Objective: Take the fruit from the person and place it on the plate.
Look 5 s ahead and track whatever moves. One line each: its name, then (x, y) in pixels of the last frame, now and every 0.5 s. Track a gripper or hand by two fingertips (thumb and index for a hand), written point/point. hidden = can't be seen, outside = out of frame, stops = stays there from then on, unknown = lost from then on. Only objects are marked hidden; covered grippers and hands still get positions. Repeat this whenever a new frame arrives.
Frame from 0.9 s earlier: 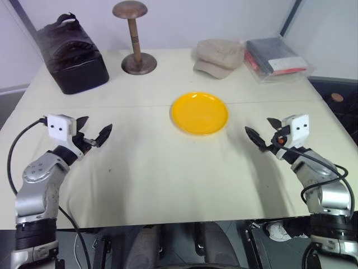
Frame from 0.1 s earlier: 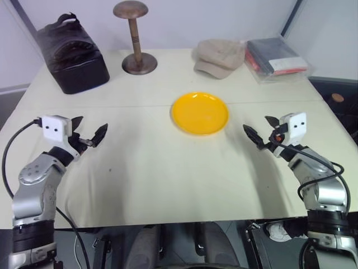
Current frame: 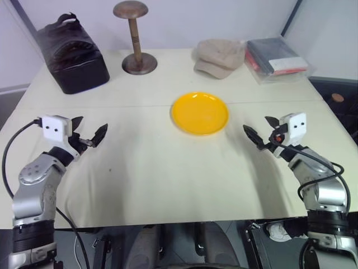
yellow toy bell pepper: hidden hidden (302, 78) (279, 80) (257, 81) (247, 81) (243, 82) (240, 83) (196, 98) (194, 109) (194, 111)
left gripper: (83, 116)/(108, 123) (83, 115)/(107, 123) (83, 114)/(107, 122) (102, 101)/(122, 114) (121, 88)/(136, 105) (130, 85)/(144, 104) (128, 89)/(143, 107) (127, 92)/(143, 110) (121, 102)/(139, 118) (116, 106)/(136, 120) (98, 109)/(120, 120)
right gripper: (243, 124)/(265, 117) (243, 125)/(265, 117) (243, 126)/(265, 118) (239, 113)/(261, 104) (235, 100)/(258, 90) (231, 88)/(254, 79) (227, 85)/(251, 78) (222, 82)/(247, 78) (182, 96)/(204, 90) (192, 97)/(211, 89) (224, 87)/(247, 76)
person's hand: outside outside (308, 73)/(285, 76) (285, 74)/(263, 79) (263, 74)/(242, 82) (254, 72)/(237, 81) (255, 71)/(245, 82) (255, 71)/(253, 82) (341, 111)/(338, 114) outside outside

